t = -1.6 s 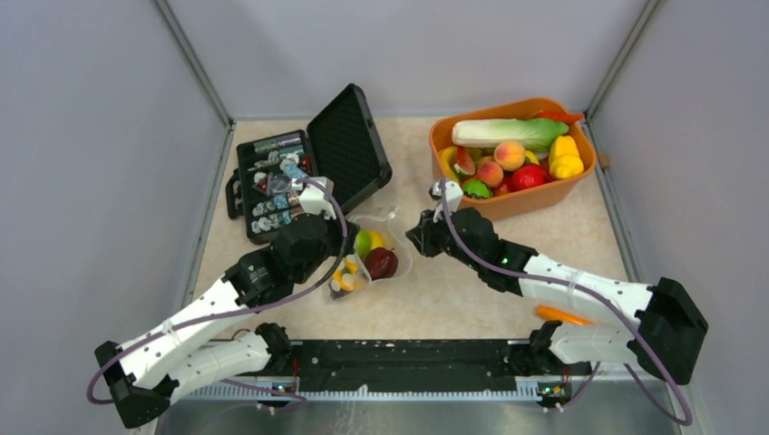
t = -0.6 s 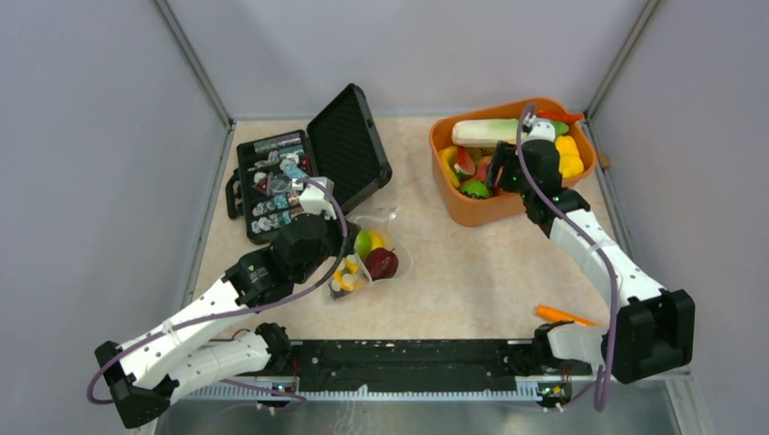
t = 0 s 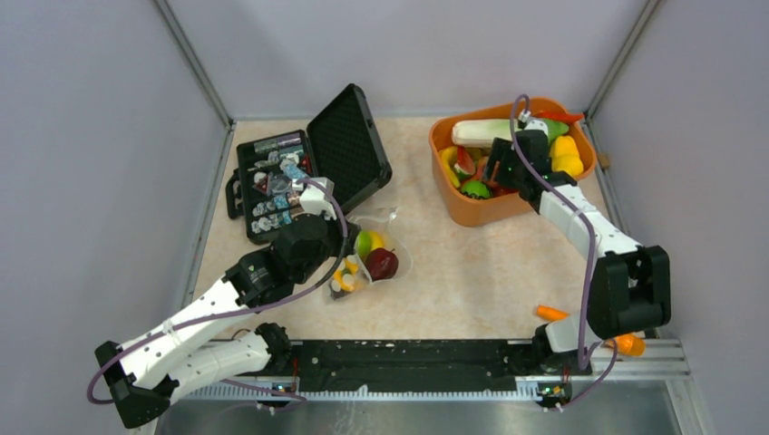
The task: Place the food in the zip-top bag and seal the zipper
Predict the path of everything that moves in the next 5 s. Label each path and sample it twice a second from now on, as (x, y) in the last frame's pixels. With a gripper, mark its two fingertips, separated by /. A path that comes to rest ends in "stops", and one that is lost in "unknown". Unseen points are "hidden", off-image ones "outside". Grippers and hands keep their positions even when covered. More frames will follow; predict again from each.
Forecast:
peach: (489, 173) (492, 170) (496, 160) (463, 174) (405, 237) (383, 253) (381, 236) stops
robot's right gripper: (485, 170)/(510, 176) (481, 174)/(500, 178) (491, 159)/(510, 164) (455, 177)/(469, 173) (399, 247)/(405, 231) (378, 260)/(387, 245) (372, 242)/(389, 224) (375, 237)/(392, 221) (395, 242)/(412, 232) (397, 236)/(404, 233) (403, 232)/(404, 232)

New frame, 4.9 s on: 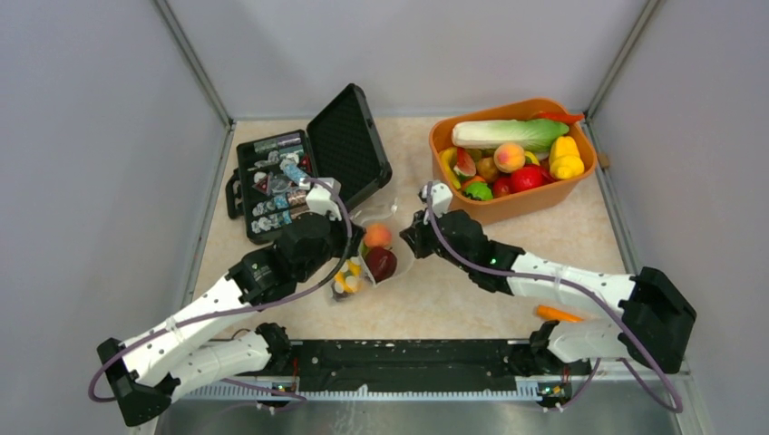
peach: (379, 237) (386, 232) (393, 227) (395, 223) (390, 221) (390, 222) (393, 222) (392, 233) (392, 239) stops
clear dotted zip-top bag of toy fruit: (369, 256) (376, 253) (382, 251) (387, 248) (385, 246) (383, 246) (382, 248) (383, 260) (383, 266) stops
robot's left gripper: (364, 230)/(364, 230) (384, 241)/(405, 251) (378, 252)/(401, 273) (379, 263)/(405, 291) (371, 260)/(401, 287) (381, 264)/(384, 266) (379, 267)/(379, 267) (365, 265)/(365, 265) (368, 274)/(368, 274) (368, 278)/(368, 278) (371, 280)/(371, 280)
robot's right gripper: (401, 232)/(401, 232) (410, 231)/(410, 231) (413, 230)/(414, 230) (404, 225)/(405, 225) (399, 223)/(400, 223) (399, 223)/(400, 223) (400, 219)/(407, 217) (429, 210)/(443, 196) (423, 234)/(431, 205) (420, 221)/(416, 193) (413, 220)/(404, 193)

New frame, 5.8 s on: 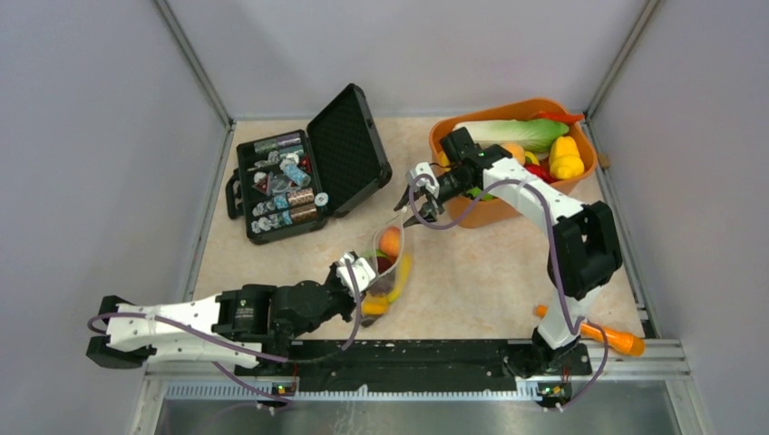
peach: (390, 242) (389, 242) (401, 234) (420, 246) (431, 255) (436, 263) (434, 267) stops
clear dotted zip-top bag of toy fruit: (384, 269) (384, 269) (392, 262) (406, 263) (410, 271) (408, 278) (406, 278) stops
robot's left gripper: (375, 281)/(375, 281) (374, 280)/(374, 280) (342, 246)/(373, 276) (386, 237)/(414, 274) (406, 227)/(430, 266) (416, 223)/(437, 261) (418, 241)/(421, 247) (418, 252)/(418, 252) stops
robot's right gripper: (401, 226)/(394, 212) (399, 223)/(398, 222) (411, 222)/(411, 220) (425, 236)/(425, 234) (435, 249)/(435, 248) (436, 250)/(436, 249) (435, 251)/(435, 250) (438, 254)/(440, 241) (439, 257)/(441, 248) (431, 251)/(432, 247) (432, 252)/(432, 251)

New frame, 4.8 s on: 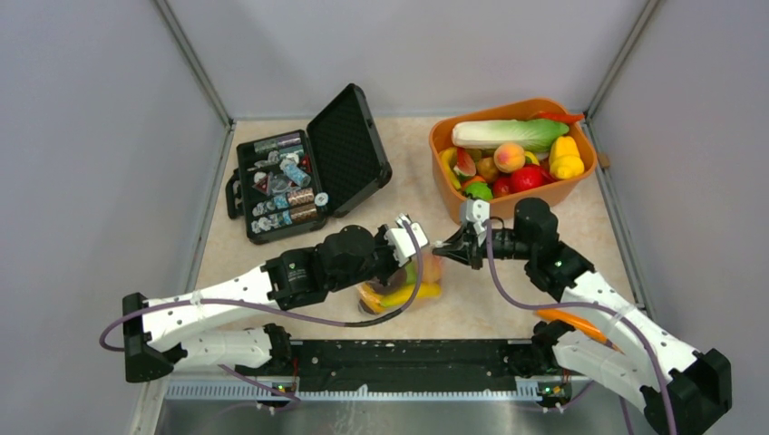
robot's left gripper: (413, 252)/(413, 252) (412, 252)/(412, 252) (407, 243)/(417, 262) (434, 242)/(440, 257) (443, 249)/(444, 251) (443, 249)/(444, 256) (444, 248)/(446, 258) (438, 246)/(442, 259) (443, 251)/(443, 252) (432, 251)/(432, 252) (428, 256)/(428, 256)

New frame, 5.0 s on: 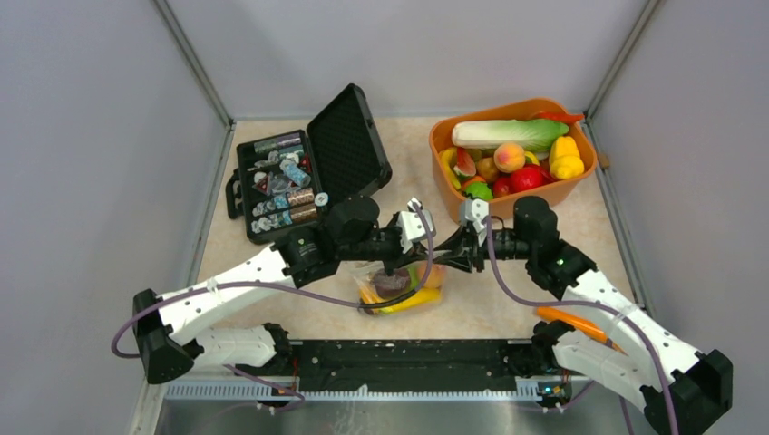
robot's left gripper: (428, 255)/(428, 256) (431, 260)/(431, 261) (429, 255)/(429, 255) (406, 253)/(406, 253) (404, 257)/(405, 257) (411, 258)/(411, 258) (412, 258)/(412, 258) (406, 254)/(406, 255) (384, 257)/(384, 257) (394, 255)/(394, 255) (399, 258)/(399, 258)
robot's right gripper: (433, 259)/(433, 251) (431, 261)/(432, 252) (432, 254)/(432, 254) (434, 248)/(434, 247) (432, 259)/(435, 235) (428, 259)/(429, 236) (420, 256)/(420, 250) (419, 250)/(419, 249) (420, 248)/(420, 247) (415, 261)/(417, 236) (407, 260)/(407, 245)

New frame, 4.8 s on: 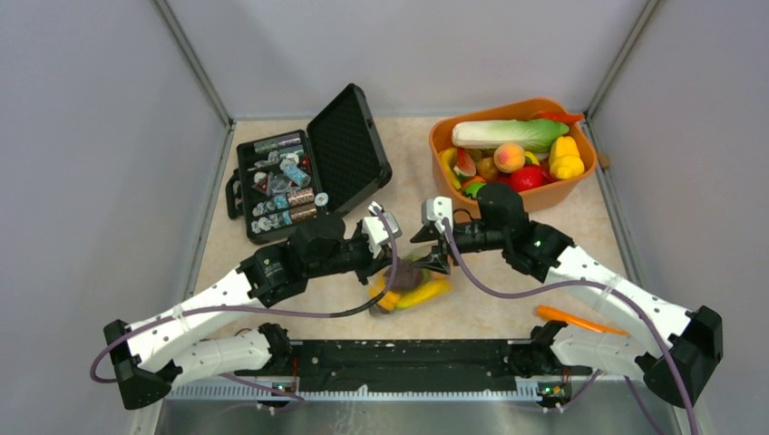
peach: (437, 269) (439, 269) (440, 269) (441, 268) (441, 268) (441, 268) (440, 262) (441, 247) (437, 260) (430, 286) (422, 302)
clear dotted zip-top bag of toy fruit: (407, 280) (408, 279) (408, 276) (408, 274) (408, 273) (407, 272) (406, 259) (406, 240) (400, 254) (392, 281) (392, 292)
robot's left gripper: (398, 258)/(398, 258) (397, 257)/(397, 257) (379, 252)/(379, 252) (360, 252)/(360, 252) (351, 252)/(352, 253) (315, 229)/(344, 253) (296, 217)/(335, 234) (274, 216)/(316, 222) (273, 215)/(316, 221) (288, 213)/(329, 221) (281, 202)/(321, 204)
robot's right gripper: (410, 263)/(410, 242) (404, 254)/(404, 253) (405, 248)/(405, 248) (409, 245)/(409, 244) (409, 245)/(409, 244) (409, 244)/(409, 243) (409, 235)/(409, 234) (402, 203)/(402, 202) (396, 249)/(396, 246) (408, 266)/(409, 238) (438, 211)/(459, 192)

